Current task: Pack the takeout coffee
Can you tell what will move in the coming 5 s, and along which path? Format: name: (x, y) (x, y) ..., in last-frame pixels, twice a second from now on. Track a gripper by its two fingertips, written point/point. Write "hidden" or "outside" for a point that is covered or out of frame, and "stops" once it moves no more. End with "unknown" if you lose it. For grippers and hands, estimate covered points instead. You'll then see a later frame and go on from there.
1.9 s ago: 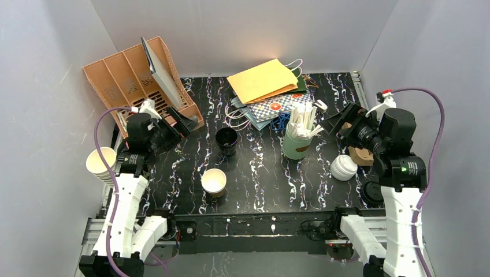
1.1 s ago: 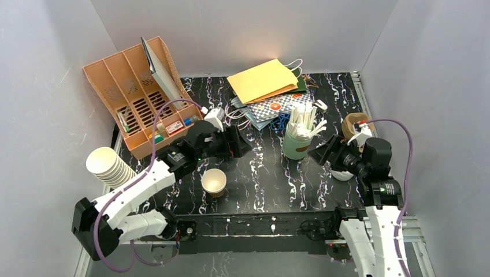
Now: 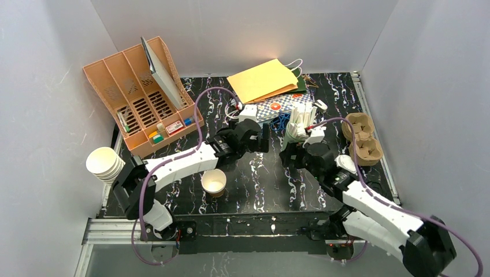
black cup: hidden hidden hidden hidden hidden hidden (191, 151) (191, 152) (189, 151) (182, 146) (174, 143)
green holder with white straws: (297, 134) (299, 128) (318, 113) (323, 111) stops
robot's left gripper: (244, 138)/(267, 141) (245, 133)/(268, 134) (251, 136)/(271, 138) (247, 144)/(263, 145) (225, 147)/(239, 146) (223, 142)/(240, 143) (177, 134)/(199, 126) (175, 148)/(194, 138) (179, 150)/(193, 143) (190, 142)/(194, 140) (180, 132)/(182, 131)
robot's right gripper: (281, 152)/(300, 151) (290, 142)/(307, 145) (309, 126)/(326, 134) (316, 117)/(334, 126) (310, 120)/(329, 126) (290, 122)/(307, 123) (279, 127)/(295, 127) (270, 133)/(287, 131) stops

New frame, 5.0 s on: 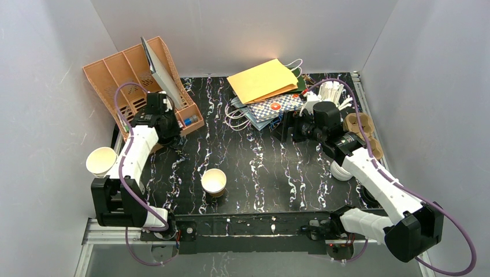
brown paper cup: (214, 183) (214, 183) (214, 183) (211, 183) (211, 184) (211, 182) (192, 167) (184, 167) stops
robot's left gripper: (178, 133)/(180, 132) (175, 143)/(188, 141) (174, 128)/(192, 124) (161, 127)/(180, 124) (169, 131)/(188, 128) (170, 134)/(189, 131) (152, 119)/(173, 115) (139, 112)/(161, 106) (170, 121)/(188, 116) (207, 129)/(221, 125) (207, 129)/(222, 125)
robot's right gripper: (271, 132)/(288, 130) (262, 141)/(279, 138) (226, 170)/(237, 162) (219, 171)/(227, 165) (218, 165)/(226, 159) (217, 175)/(220, 173) (198, 157)/(199, 157) (185, 161)/(195, 155) (204, 127)/(220, 120) (257, 85)/(273, 90) (277, 83)/(287, 92)

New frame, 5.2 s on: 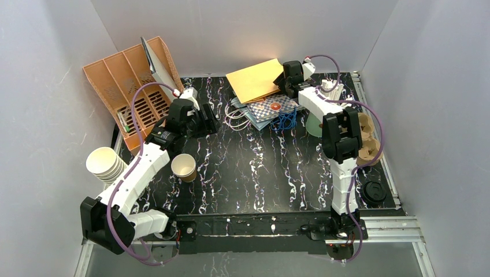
tan paper bag: (261, 80) (258, 79) (254, 117) (252, 152) (257, 166) (257, 165) (258, 163) (254, 156) (250, 149) (248, 148) (258, 145)
robot's left gripper: (205, 128)/(220, 124) (203, 128)/(219, 124) (198, 128)/(215, 125) (209, 131)/(226, 130) (237, 124)/(252, 121) (241, 119)/(252, 111) (252, 107)/(253, 106) (261, 111)/(262, 111) (257, 121)/(257, 121) (258, 120)/(259, 121) (241, 118)/(244, 118)
robot's right gripper: (278, 81)/(286, 89) (280, 79)/(280, 79) (253, 73)/(253, 73) (270, 134)/(270, 134) (275, 140)/(275, 140) (275, 140)/(275, 140) (270, 140)/(280, 133) (272, 119)/(291, 114) (273, 131)/(291, 129) (272, 135)/(289, 139) (284, 136)/(284, 136)

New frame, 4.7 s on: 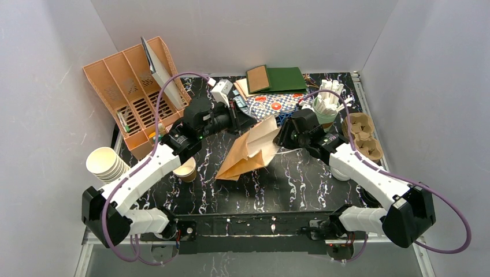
tan paper bag: (249, 149) (267, 142) (266, 141) (265, 141) (263, 140) (262, 139) (263, 140) (261, 139) (257, 138) (252, 136) (249, 134)
robot's left gripper: (256, 120)/(257, 121) (224, 114)/(238, 116) (259, 131)/(266, 134) (281, 137)/(284, 138) (255, 124)/(270, 127) (245, 121)/(261, 125) (240, 115)/(256, 120) (242, 118)/(259, 124) (251, 129)/(253, 131) (232, 120)/(233, 120) (232, 119)/(234, 119)
robot's right gripper: (275, 140)/(281, 142) (287, 126)/(287, 126) (280, 122)/(280, 122) (279, 122)/(279, 122) (280, 122)/(280, 122) (278, 122)/(278, 122) (278, 122)/(278, 122) (277, 122)/(277, 122) (276, 123)/(276, 123) (273, 116)/(291, 116) (277, 141)/(291, 143)

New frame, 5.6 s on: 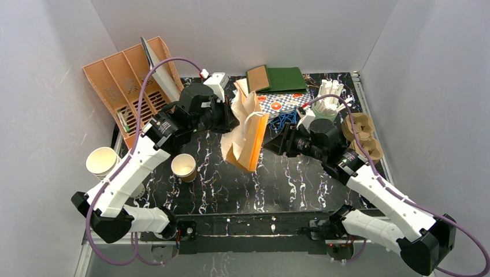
tan paper bag: (245, 132) (246, 133) (246, 134) (245, 134) (244, 134) (245, 135) (244, 136) (246, 141) (232, 137) (235, 142) (234, 147)
robot's left gripper: (238, 122)/(240, 122) (239, 123)/(240, 123) (239, 123)/(240, 123) (238, 123)/(239, 123) (238, 123)/(240, 123) (238, 125)/(240, 125) (236, 125)/(237, 125) (218, 123)/(219, 123) (217, 122)/(218, 122) (222, 127)/(223, 127) (225, 127)/(229, 127)
robot's right gripper: (264, 144)/(272, 145) (263, 146)/(268, 146) (263, 146)/(267, 146) (264, 145)/(267, 145) (261, 147)/(263, 147) (257, 146)/(261, 146) (262, 146)/(262, 146) (270, 153)/(270, 153) (281, 159)/(282, 160) (269, 137)/(284, 139) (260, 110)/(279, 113)

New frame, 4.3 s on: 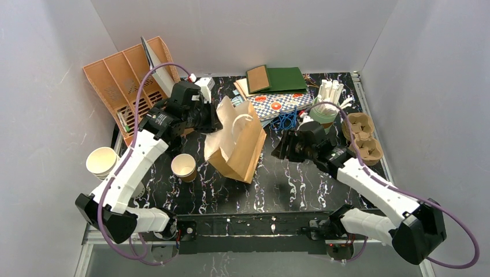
tan paper bag: (235, 141) (235, 145) (235, 149) (237, 147) (240, 147) (242, 147) (226, 134) (221, 136) stops
robot's left gripper: (221, 126)/(223, 126) (225, 128)/(228, 128) (224, 127)/(229, 127) (214, 123)/(219, 122) (212, 121)/(216, 121) (218, 121)/(224, 121) (217, 112)/(218, 112) (211, 112)/(216, 112) (203, 85)/(222, 84) (238, 95)/(254, 97) (244, 100)/(260, 103)
robot's right gripper: (272, 152)/(283, 154) (264, 109)/(283, 111) (245, 114)/(265, 118) (258, 120)/(267, 121) (267, 109)/(280, 110) (275, 93)/(299, 93) (344, 107)/(366, 118) (362, 119)/(375, 131) (361, 126)/(369, 138) (362, 132)/(369, 146) (363, 135)/(367, 143)

